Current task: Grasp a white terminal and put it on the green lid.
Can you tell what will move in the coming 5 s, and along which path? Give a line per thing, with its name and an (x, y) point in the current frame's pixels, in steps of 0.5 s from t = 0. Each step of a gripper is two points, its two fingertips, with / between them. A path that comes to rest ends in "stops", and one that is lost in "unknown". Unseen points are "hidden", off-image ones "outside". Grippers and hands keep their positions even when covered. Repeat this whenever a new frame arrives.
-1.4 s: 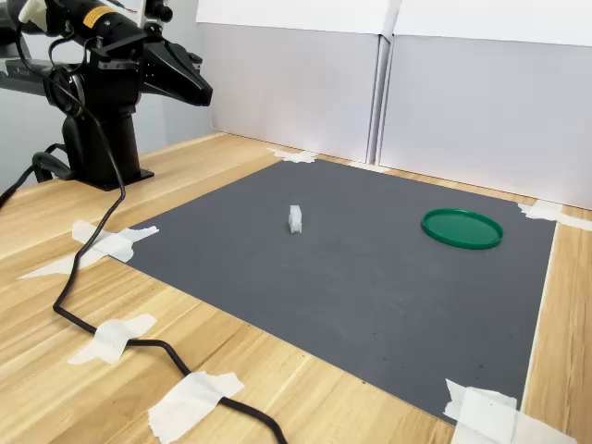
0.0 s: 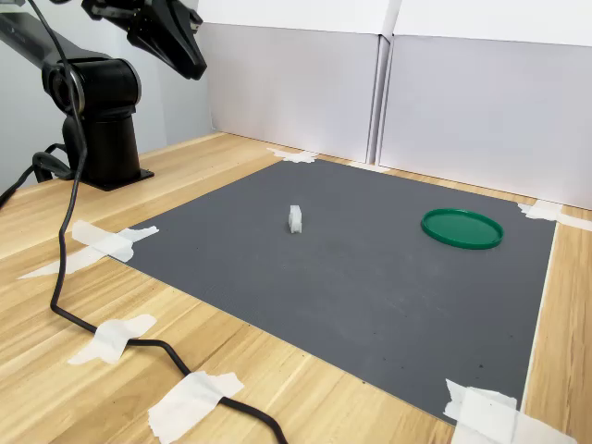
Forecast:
right gripper: (192, 77)/(202, 73) (205, 81)/(216, 77) (222, 103)/(236, 95) (249, 154)/(266, 136) (275, 204)/(295, 178) (283, 210)/(302, 183) (283, 210)/(302, 186) (284, 227)/(302, 201) (286, 240)/(303, 213) (290, 233)/(297, 221) (366, 192)/(369, 185)

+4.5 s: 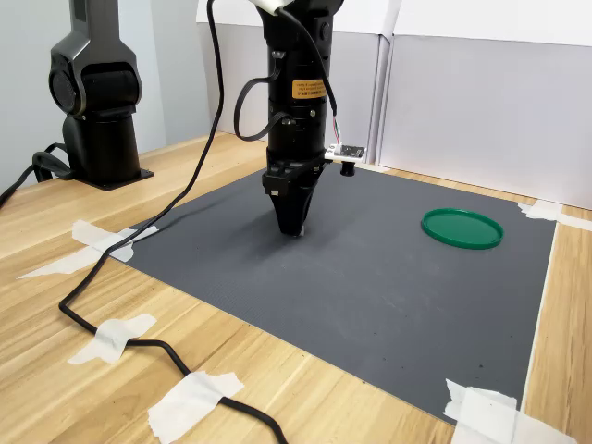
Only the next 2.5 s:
white terminal: (295, 222) hidden hidden hidden (459, 218) (459, 218)
right gripper: (290, 233)/(297, 221) (366, 192)/(369, 185) (464, 203)/(465, 194) (453, 225)/(455, 216) (471, 209)/(460, 190) (371, 87)/(376, 75)
left gripper: outside outside (117, 220)/(142, 261) (138, 260)/(162, 296) (122, 134)/(137, 172) outside

